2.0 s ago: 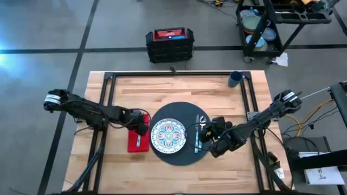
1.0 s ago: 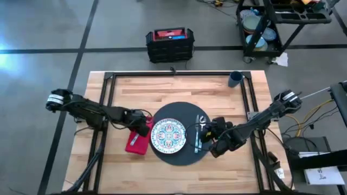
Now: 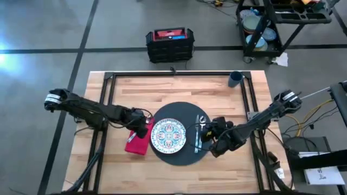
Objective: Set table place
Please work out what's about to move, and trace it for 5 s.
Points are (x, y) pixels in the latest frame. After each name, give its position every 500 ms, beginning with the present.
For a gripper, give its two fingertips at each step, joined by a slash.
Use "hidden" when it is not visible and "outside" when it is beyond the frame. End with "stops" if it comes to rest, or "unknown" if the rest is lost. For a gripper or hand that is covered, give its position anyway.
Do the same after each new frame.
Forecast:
fork with patterned handle: (139, 128) (139, 128) (139, 126) (138, 125) (138, 128) (138, 130) (139, 130) (140, 131) (140, 131) (140, 134) (141, 136)
left gripper: (139, 127)/(144, 126) (138, 128)/(142, 128) (138, 126)/(141, 126) (138, 124)/(141, 124) (138, 125)/(140, 125) (138, 126)/(141, 126) (138, 128)/(142, 128) (139, 129)/(143, 129) (138, 128)/(143, 129) (137, 131)/(140, 131) (137, 132)/(141, 133)

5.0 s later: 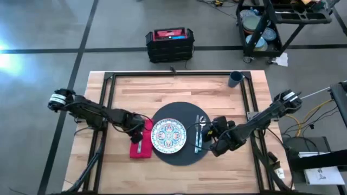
left gripper: (137, 132)/(141, 133) (137, 129)/(141, 129) (137, 128)/(141, 128) (136, 127)/(139, 126) (133, 141)/(136, 139) (132, 145)/(135, 142) (137, 135)/(140, 133) (140, 123)/(144, 120) (141, 116)/(144, 115) stops
right gripper: (208, 140)/(211, 137) (208, 140)/(211, 137) (208, 140)/(211, 137) (208, 141)/(211, 138) (208, 141)/(211, 138) (208, 141)/(211, 138) (223, 120)/(225, 115) (240, 83)/(241, 74) (242, 67)/(244, 58) (234, 73)/(239, 66) (231, 79)/(237, 74)

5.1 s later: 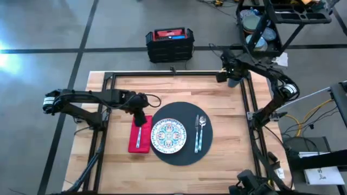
dark blue cup: (235, 79) (234, 80) (221, 100) (216, 105) (213, 104) stops
left gripper: (140, 116)/(143, 115) (140, 116)/(143, 115) (140, 116)/(144, 115) (140, 116)/(144, 115) (140, 116)/(144, 115) (140, 116)/(144, 115) (140, 116)/(144, 115) (140, 116)/(144, 115) (140, 114)/(143, 112) (146, 111)/(150, 110) (157, 111)/(161, 111)
right gripper: (231, 80)/(236, 75) (231, 81)/(234, 79) (218, 101)/(220, 98) (212, 105)/(214, 103) (209, 105)/(211, 102) (207, 105)/(210, 102) (207, 106)/(211, 102) (209, 107)/(212, 101) (211, 105)/(213, 98) (207, 121)/(209, 116) (202, 142)/(205, 138)

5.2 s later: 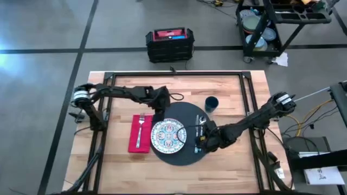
left gripper: (161, 112)/(165, 112) (162, 112)/(165, 112) (162, 112)/(166, 112) (163, 111)/(166, 111) (163, 110)/(166, 110) (163, 110)/(166, 109) (163, 107)/(166, 106) (159, 99)/(162, 98) (148, 100)/(150, 99) (142, 119)/(144, 118) (143, 120)/(144, 119)
right gripper: (201, 148)/(204, 145) (199, 151)/(201, 148) (197, 152)/(199, 150) (197, 153)/(199, 150) (199, 153)/(201, 150) (200, 153)/(203, 150) (202, 152)/(204, 149) (206, 144)/(208, 141) (212, 130)/(213, 127) (198, 129)/(199, 126) (191, 130)/(191, 127)

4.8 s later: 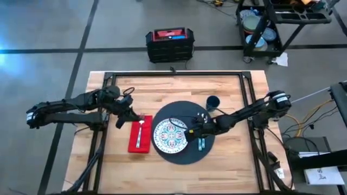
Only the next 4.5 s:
left gripper: (143, 120)/(144, 119) (143, 120)/(144, 119) (143, 120)/(144, 119) (143, 120)/(144, 119) (143, 120)/(144, 119) (143, 120)/(144, 119) (143, 121)/(144, 119) (146, 125)/(148, 123) (163, 136)/(165, 134) (169, 143)/(172, 141)
right gripper: (191, 131)/(192, 127) (190, 130)/(190, 127) (189, 131)/(190, 127) (188, 131)/(189, 128) (188, 131)/(189, 129) (187, 132)/(188, 129) (188, 132)/(189, 129) (191, 133)/(192, 129) (198, 137)/(200, 133) (204, 142)/(206, 139)

